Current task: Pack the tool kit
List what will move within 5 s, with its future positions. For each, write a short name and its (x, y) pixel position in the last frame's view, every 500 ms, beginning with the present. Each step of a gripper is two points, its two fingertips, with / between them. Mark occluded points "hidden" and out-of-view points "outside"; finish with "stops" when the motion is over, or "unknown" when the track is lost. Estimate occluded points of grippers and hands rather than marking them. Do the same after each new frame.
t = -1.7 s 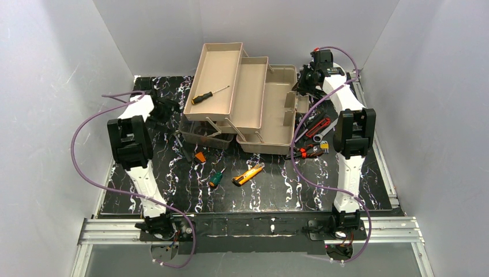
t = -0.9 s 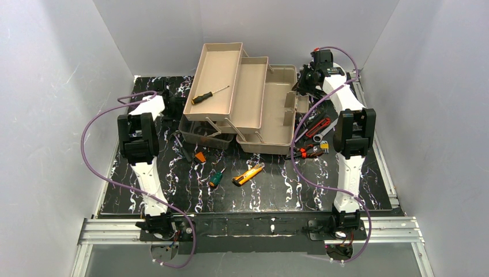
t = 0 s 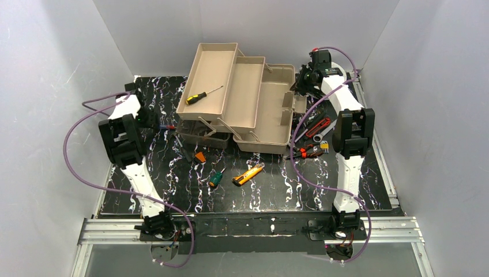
beige cantilever toolbox: (237, 101) (237, 101) (237, 101) (229, 102) (218, 104) (218, 104) (218, 104) (218, 104) (218, 104) (218, 104) (216, 99)
black and yellow screwdriver: (203, 95) (202, 94) (201, 94) (192, 97) (181, 101) hidden hidden (181, 101) (181, 101) (181, 100) (178, 96)
blue and red screwdriver: (171, 127) (156, 114) (153, 86) (182, 71) (219, 80) (222, 94) (220, 101) (220, 101) (220, 101) (220, 101) (218, 97)
robot's left gripper: (159, 128)/(159, 125) (141, 111)/(143, 108) (120, 76)/(122, 73) (193, 65)/(195, 63) (215, 60)/(218, 59) (209, 76)/(229, 73) (188, 79)/(213, 77) (171, 122)/(196, 120) (187, 164)/(207, 160) (193, 157)/(212, 151) (196, 146)/(214, 139)
robot's right gripper: (293, 88)/(293, 88) (292, 88)/(292, 89) (291, 89)/(291, 89) (283, 89)/(283, 89) (270, 90)/(274, 92) (274, 74)/(286, 79) (261, 97)/(279, 100) (273, 133)/(293, 135) (265, 143)/(282, 145) (260, 125)/(274, 129) (258, 105)/(271, 111)

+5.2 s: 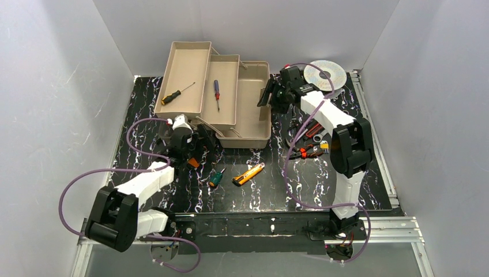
orange utility knife: (248, 174) (248, 174) (248, 174) (250, 175) (257, 170) (264, 151) hidden (254, 125) stops
robot's left gripper: (196, 146)/(214, 139) (201, 151)/(220, 149) (227, 172)/(244, 184) (236, 178)/(248, 188) (250, 186)/(253, 189) (259, 132)/(263, 134) (253, 121)/(258, 122) (250, 115)/(268, 120) (232, 136)/(251, 146) (216, 161)/(234, 169) (210, 174)/(228, 182)
robot's right gripper: (258, 104)/(271, 110) (277, 127)/(293, 132) (285, 158)/(301, 166) (293, 153)/(309, 162) (299, 150)/(314, 159) (303, 149)/(318, 158) (312, 150)/(326, 161) (314, 153)/(322, 164) (316, 149)/(323, 160) (316, 151)/(321, 159) (323, 156)/(323, 156)

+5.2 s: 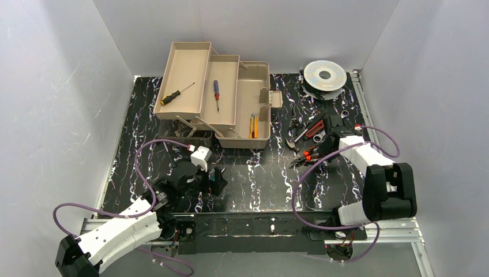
red and black pliers: (308, 156) (307, 138) (285, 123) (259, 115) (248, 120) (245, 125) (245, 125) (245, 125) hidden (245, 125) (243, 126)
robot's left gripper: (210, 174)/(228, 182) (211, 174)/(228, 183) (210, 174)/(227, 183) (211, 174)/(228, 183) (207, 179)/(225, 185) (212, 180)/(226, 184) (227, 185)/(232, 188) (250, 156)/(255, 160) (251, 120)/(257, 123) (251, 111)/(256, 113) (248, 111)/(263, 115)
robot's right gripper: (323, 156)/(323, 156) (319, 132)/(319, 133) (295, 96)/(296, 96) (266, 99)/(266, 99) (254, 102)/(267, 104) (279, 117)/(290, 118) (290, 137)/(300, 139) (298, 140)/(308, 142) (304, 144)/(313, 146) (303, 146)/(313, 148) (299, 150)/(310, 152)

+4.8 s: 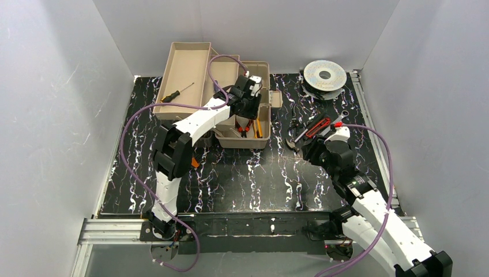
stubby green screwdriver: hidden (254, 123) (254, 123) (254, 123) (254, 123) (254, 123) (254, 123) (254, 123) (253, 123) (236, 106) (235, 105)
black-handled claw hammer: (304, 132) (304, 132) (304, 132) (304, 132) (304, 132) (302, 128) (293, 120) (261, 101) (254, 100) (254, 119) (254, 117)
robot's left gripper: (250, 114)/(256, 115) (244, 109)/(261, 114) (229, 117)/(247, 123) (186, 159)/(209, 156) (179, 174)/(201, 168) (187, 174)/(208, 171) (200, 178)/(218, 180) (205, 176)/(222, 179) stops
robot's right gripper: (303, 146)/(313, 148) (299, 149)/(309, 152) (300, 138)/(311, 142) (307, 129)/(319, 139) (299, 127)/(307, 134) (300, 134)/(300, 134) (294, 117)/(295, 117) (254, 104)/(254, 104) (247, 99)/(261, 102) (262, 96)/(280, 96) (263, 97)/(279, 94)

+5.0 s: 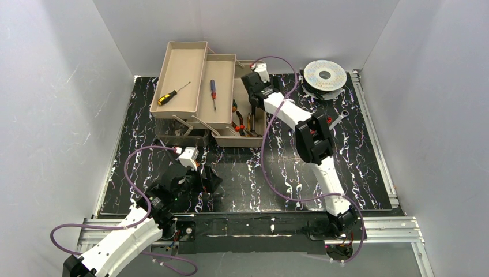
red utility knife: (318, 128) (318, 128) (318, 128) (318, 128) (318, 128) (318, 128) (317, 128) (316, 128) (312, 118) (262, 95) (227, 85)
robot's left gripper: (205, 175)/(222, 179) (205, 176)/(222, 179) (205, 176)/(222, 179) (207, 177)/(224, 181) (226, 176)/(243, 185) (235, 164)/(254, 171) (246, 146)/(264, 150) (247, 142)/(264, 152) (223, 149)/(241, 159) (198, 145)/(221, 149) (161, 146)/(187, 146)
robot's right gripper: (262, 97)/(279, 95) (263, 99)/(280, 95) (269, 99)/(289, 98) (306, 96)/(324, 105) (322, 116)/(331, 124) (321, 119)/(328, 126) (320, 119)/(328, 127) (320, 122)/(324, 125) (312, 106)/(317, 111) (273, 85)/(279, 89) (227, 71)/(233, 73)

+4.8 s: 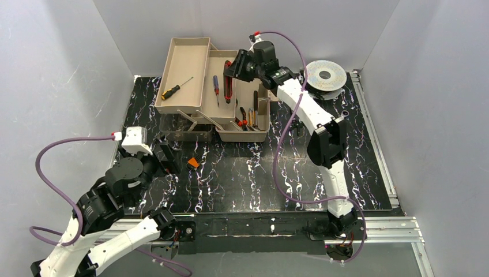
red utility knife: (228, 81) (226, 89) (224, 96) stops
robot's left gripper: (158, 148)/(183, 148) (159, 148)/(185, 148) (179, 148)/(203, 153) (206, 150)/(227, 159) (213, 168)/(231, 178) (215, 163)/(233, 173) (211, 163)/(230, 172) stops
robot's right gripper: (225, 72)/(232, 74) (226, 70)/(241, 74) (272, 91)/(289, 91) (295, 125)/(311, 128) (316, 135)/(329, 143) (322, 142)/(334, 150) (325, 134)/(337, 143) (321, 140)/(333, 147) (319, 137)/(329, 144) (319, 143)/(331, 149) (317, 149)/(329, 156)

